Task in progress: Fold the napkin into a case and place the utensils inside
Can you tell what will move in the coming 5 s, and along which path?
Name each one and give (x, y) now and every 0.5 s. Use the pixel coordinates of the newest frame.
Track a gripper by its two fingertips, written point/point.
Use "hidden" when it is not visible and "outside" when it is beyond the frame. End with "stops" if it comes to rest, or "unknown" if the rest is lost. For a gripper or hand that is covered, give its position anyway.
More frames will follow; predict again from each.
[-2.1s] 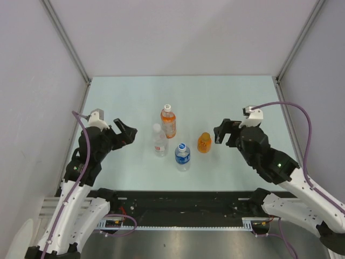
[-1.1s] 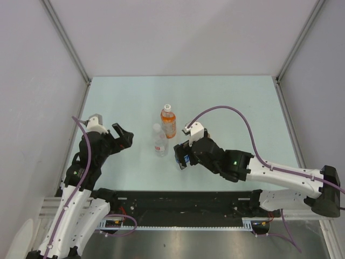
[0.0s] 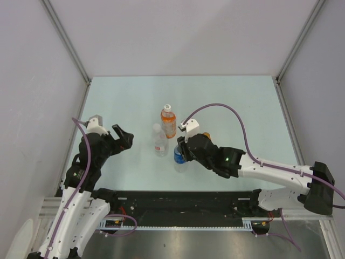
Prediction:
clear bottle with blue label: (181, 158) (188, 144) (195, 131) (195, 136) (195, 141) (194, 145) (190, 142) (189, 143) (192, 141) stops
white and blue bottle cap: hidden hidden (217, 116) (216, 117) (215, 120) (214, 121) (211, 119) (207, 121) (213, 119) stops
robot's left gripper: (116, 141)/(132, 135) (105, 122)/(123, 117) (170, 114)/(180, 127) (179, 108)/(191, 124) (190, 125)/(195, 143) (191, 135)/(193, 153) (194, 134)/(196, 152) (199, 139)/(200, 156) (196, 140)/(198, 156) (198, 139)/(199, 152) (198, 140)/(200, 153)
robot's right gripper: (179, 148)/(184, 145) (190, 140)/(196, 137) (210, 118)/(214, 117) (214, 124)/(217, 122) (210, 128)/(212, 126) (211, 124)/(213, 123) (206, 123)/(208, 121) (203, 124)/(205, 121) (207, 123)/(210, 120) (207, 124)/(209, 121) (204, 127)/(210, 120)

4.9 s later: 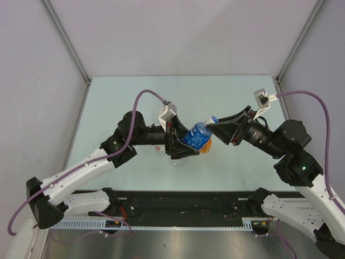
clear bottle with blue label: (192, 142) (191, 139) (189, 134) (192, 130) (193, 131) (194, 133) (194, 134) (192, 137) (192, 153) (192, 169) (194, 165)
white and blue bottle cap: (212, 121) (209, 119) (203, 112) (205, 108) (206, 111) (207, 113) (207, 114) (208, 116) (208, 132) (211, 152) (213, 147)
robot's left gripper: (198, 140)/(200, 153) (192, 136)/(196, 148) (188, 131)/(199, 142) (188, 126)/(201, 136) (189, 128)/(203, 138) (189, 129)/(202, 140) (189, 129)/(202, 141) (191, 133)/(201, 146) (199, 151)/(199, 166) (202, 168)/(193, 181) (200, 178)/(188, 187)
robot's right gripper: (206, 125)/(209, 121) (209, 126)/(219, 118) (220, 113)/(232, 114) (207, 117)/(218, 117) (205, 113)/(215, 114) (205, 110)/(213, 110) (205, 111)/(209, 111) (204, 114)/(208, 113) (203, 134)/(204, 128) (206, 155)/(204, 146) (210, 167)/(207, 158)

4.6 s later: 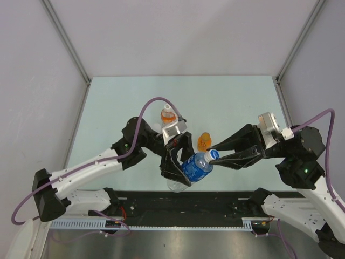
clear bottle with blue label: (192, 171) (194, 163) (196, 155) (192, 134) (192, 132) (193, 133) (195, 135) (196, 136) (195, 149) (194, 165) (196, 171)
white and blue bottle cap: (212, 155) (213, 145) (215, 135) (207, 111) (206, 110) (207, 112) (208, 114) (209, 116) (211, 129) (215, 149) (220, 163)
robot's left gripper: (201, 172)/(191, 184) (200, 178)/(188, 187) (203, 152)/(199, 167) (193, 130)/(201, 142) (189, 129)/(201, 140) (188, 128)/(201, 139) (190, 130)/(203, 141) (190, 131)/(203, 142) (196, 141)/(202, 155) (202, 166)/(193, 179) (203, 175)/(190, 183)
robot's right gripper: (207, 159)/(205, 150) (210, 167)/(207, 157) (208, 160)/(207, 134) (212, 131)/(219, 116) (209, 114)/(218, 110) (206, 113)/(213, 112) (205, 112)/(211, 111) (207, 113)/(210, 112) (204, 122)/(206, 119) (210, 154)/(208, 146) (216, 168)/(213, 159)

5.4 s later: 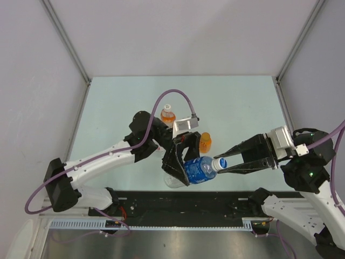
clear bottle with blue label: (195, 172) (194, 147) (188, 128) (189, 129) (192, 132) (193, 133) stops
white and blue bottle cap: (220, 164) (214, 129) (202, 104) (202, 106) (205, 111) (206, 112) (206, 113) hidden (208, 114) stops
robot's left gripper: (202, 175)/(190, 183) (205, 147)/(202, 162) (183, 119)/(193, 128) (187, 128)/(199, 138) stops
robot's right gripper: (215, 167)/(213, 158) (211, 158)/(211, 132) (213, 131)/(222, 115) (211, 109)/(221, 106) (206, 108)/(214, 107) (204, 108)/(210, 108) (202, 109)/(207, 109) (203, 108)/(211, 108) stops

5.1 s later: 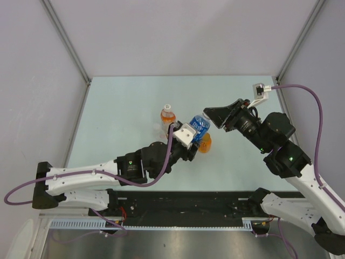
clear bottle with blue label: (195, 134) (193, 135) (190, 154) (192, 172) (195, 175) (195, 172) (196, 152) (194, 134) (190, 131) (191, 132) (193, 134)
white and blue bottle cap: (207, 114) (207, 115) (210, 134) (218, 159) (220, 166) (220, 163) (216, 134) (210, 109) (204, 108) (205, 110) (207, 112)
robot's left gripper: (189, 129)/(202, 139) (189, 131)/(201, 142) (197, 152)/(195, 167) (201, 175)/(189, 185) (202, 179)/(189, 186) (203, 176)/(189, 184) (206, 153)/(198, 168) (188, 122)/(197, 132) (188, 129)/(201, 139) stops
robot's right gripper: (205, 109)/(210, 108) (203, 111)/(207, 110) (204, 135)/(204, 128) (212, 164)/(209, 154) (215, 172)/(211, 161) (216, 167)/(213, 157) (213, 170)/(206, 143) (209, 134)/(216, 118) (207, 113)/(216, 108) (204, 111)/(213, 109) (203, 111)/(208, 110)

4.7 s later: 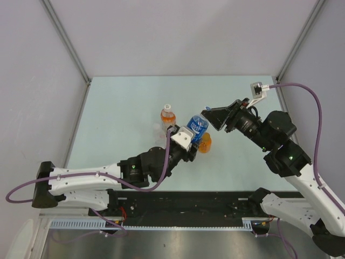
clear bottle with blue label: (192, 134) (194, 135) (194, 141) (194, 158) (196, 169) (198, 167) (199, 156) (186, 149) (171, 144) stops
white and blue bottle cap: (206, 112) (208, 113) (211, 119) (216, 140) (222, 159) (226, 162) (244, 118) hidden hidden hidden hidden
robot's left gripper: (188, 129)/(202, 139) (189, 130)/(203, 140) (193, 134)/(203, 147) (200, 157)/(196, 170) (205, 172)/(193, 181) (206, 173)/(193, 182) (207, 156)/(200, 166) (184, 139)/(185, 153) (174, 140)/(178, 152) stops
robot's right gripper: (203, 111)/(210, 109) (204, 111)/(208, 110) (206, 119)/(209, 115) (208, 143)/(208, 135) (218, 166)/(215, 156) (222, 175)/(218, 164) (234, 123)/(237, 115) (247, 105)/(253, 107) (246, 121)/(250, 124) (239, 125)/(244, 127) (237, 123)/(241, 126)

